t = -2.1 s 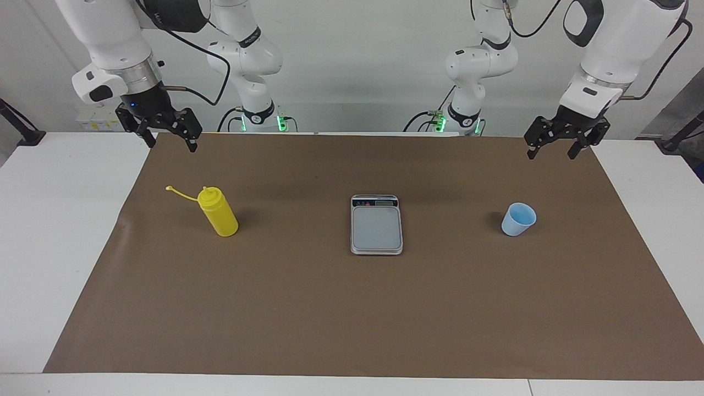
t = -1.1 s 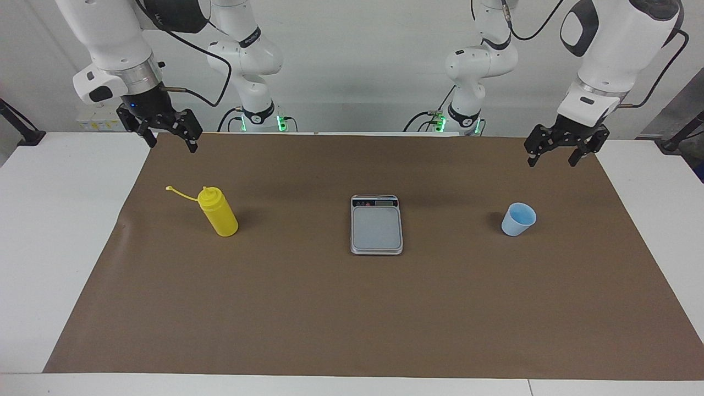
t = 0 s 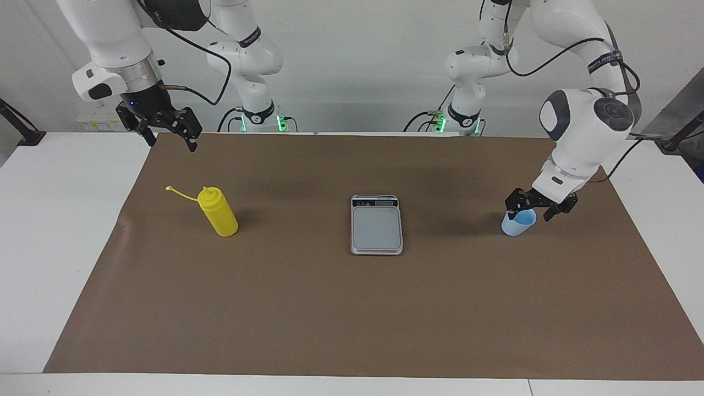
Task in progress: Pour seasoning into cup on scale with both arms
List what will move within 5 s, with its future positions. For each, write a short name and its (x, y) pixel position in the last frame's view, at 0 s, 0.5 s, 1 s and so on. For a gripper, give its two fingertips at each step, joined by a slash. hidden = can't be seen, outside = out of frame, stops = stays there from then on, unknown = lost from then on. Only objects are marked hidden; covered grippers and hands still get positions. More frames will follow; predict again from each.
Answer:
blue cup: (518, 219) (518, 219) (518, 219) (518, 219) (518, 220) (519, 222) (520, 225) (521, 226) (491, 221) (438, 211) (415, 204)
robot's left gripper: (508, 219)/(540, 220) (503, 220)/(534, 220) (496, 219)/(527, 220) (495, 220)/(521, 221) (501, 221)/(518, 222) (505, 221)/(515, 222) (509, 222)/(512, 222) (511, 222)/(513, 222) (480, 222)/(481, 222) (425, 208)/(426, 208) (389, 208)/(390, 208)

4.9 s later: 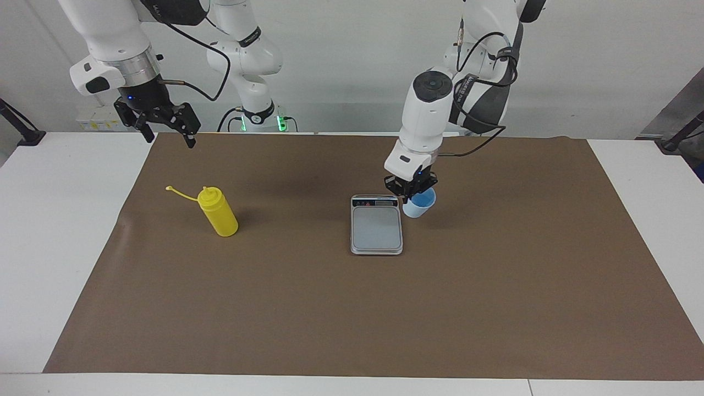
blue cup: (419, 202) (389, 212) (386, 216) stops
robot's left gripper: (393, 206)/(394, 205) (377, 213)/(378, 213) (373, 219)/(375, 219) (372, 222)/(374, 222) (368, 224)/(379, 221) (366, 221)/(384, 216) (371, 215)/(389, 210) (432, 202)/(453, 199) (510, 195)/(533, 193) (571, 183)/(596, 184) (555, 191)/(581, 193)
robot's right gripper: (151, 139)/(190, 145) (151, 139)/(190, 145) (151, 139)/(190, 145) (151, 139)/(190, 145) (150, 135)/(188, 140) (148, 135)/(189, 137) (149, 159)/(187, 148) (149, 171)/(184, 154) (150, 178)/(180, 157) (157, 193)/(183, 170) (167, 208)/(189, 183)

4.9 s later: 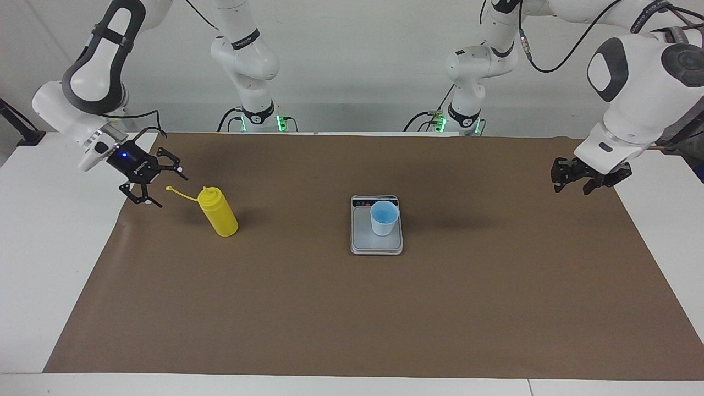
yellow squeeze bottle: (218, 211) (218, 211) (218, 211) (218, 211) (218, 211) (219, 212) (218, 213) (220, 214) (230, 214) (277, 217) (317, 218)
robot's left gripper: (562, 187)/(590, 189) (541, 193)/(567, 194) (534, 190)/(569, 192) (540, 181)/(581, 181) (551, 169)/(593, 168) (551, 163)/(593, 163) (560, 163)/(601, 162) (554, 163)/(595, 162) (547, 162)/(586, 163) stops
robot's right gripper: (162, 205)/(186, 180) (181, 210)/(202, 185) (196, 222)/(214, 197) (205, 221)/(221, 195) (212, 228)/(229, 201) (216, 230)/(233, 204) (221, 227)/(232, 210) (226, 227)/(237, 210) (245, 229)/(257, 212) (289, 237)/(300, 224) (319, 234)/(330, 222)

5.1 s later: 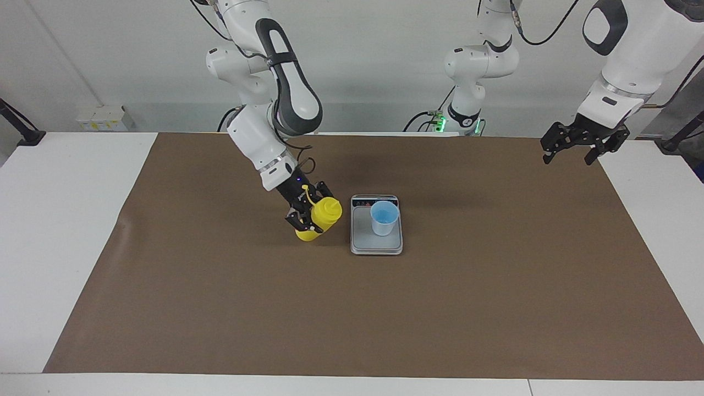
yellow squeeze bottle: (320, 218) (332, 216) (334, 215) (331, 211) (339, 207) (334, 207) (332, 203) (337, 195) stops
robot's right gripper: (321, 234)/(331, 222) (332, 232)/(341, 220) (333, 230)/(341, 218) (333, 225)/(340, 214) (337, 222)/(344, 212) (331, 221)/(337, 213) (328, 217)/(333, 211) (335, 208)/(337, 204) stops

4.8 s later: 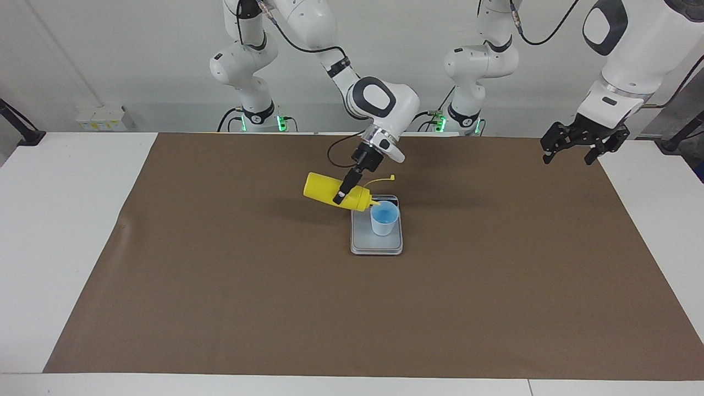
yellow squeeze bottle: (338, 192) (336, 192) (325, 196) (312, 200) (294, 204) (282, 207) (275, 208) (267, 211) (245, 210) (227, 205) (213, 196)
robot's right gripper: (334, 205)/(335, 204) (332, 205)/(334, 205) (318, 210)/(324, 208) (305, 215)/(314, 211) (289, 219)/(300, 214) (275, 221)/(286, 216) (273, 222)/(286, 216) (264, 225)/(277, 217) (248, 227)/(260, 217) (229, 220)/(240, 208) (218, 208)/(228, 196)

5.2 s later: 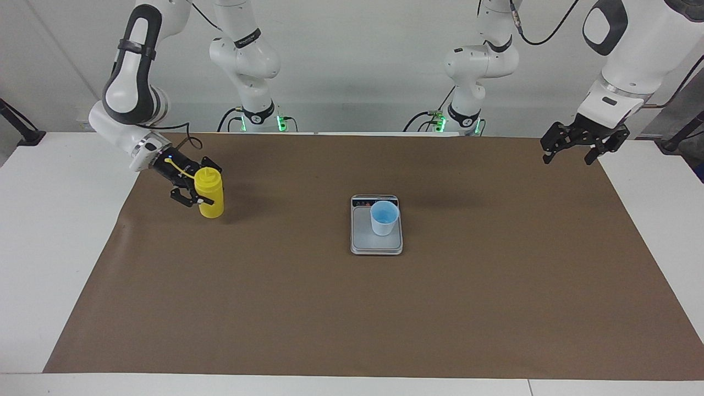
robot's right gripper: (215, 205)/(226, 193) (216, 204)/(225, 192) (217, 213)/(229, 197) (209, 216)/(228, 193) (204, 210)/(223, 187) (192, 204)/(211, 182) (173, 192)/(192, 169) (147, 177)/(170, 154) (134, 169)/(164, 149) (138, 166)/(171, 153) (143, 164)/(179, 162)

